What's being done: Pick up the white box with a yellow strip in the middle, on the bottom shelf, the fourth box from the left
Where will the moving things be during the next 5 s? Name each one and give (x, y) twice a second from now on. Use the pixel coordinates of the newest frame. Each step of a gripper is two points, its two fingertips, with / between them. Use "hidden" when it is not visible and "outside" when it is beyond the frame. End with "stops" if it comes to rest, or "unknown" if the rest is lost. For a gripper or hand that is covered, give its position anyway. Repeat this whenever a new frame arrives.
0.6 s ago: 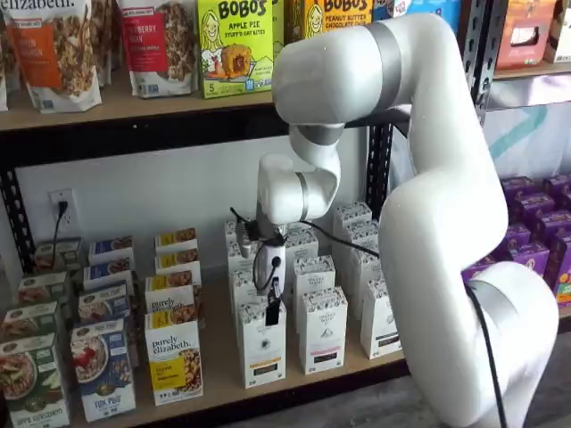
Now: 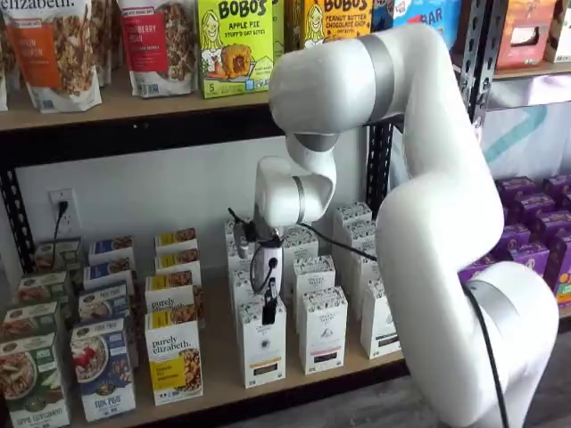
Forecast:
white box with yellow strip: (262, 343) (262, 343) (262, 343) (262, 343) (262, 343) (262, 343) (262, 344) (262, 346) (262, 349) (264, 353) (266, 358)
gripper: (268, 320)/(260, 294) (267, 318)/(260, 293) (269, 322)/(262, 298) (269, 327)/(261, 303) (267, 333)/(260, 309) (268, 335)/(262, 315) (268, 336)/(262, 316) (265, 335)/(260, 319) (267, 332)/(262, 316) (269, 330)/(265, 315) (271, 340)/(266, 323)

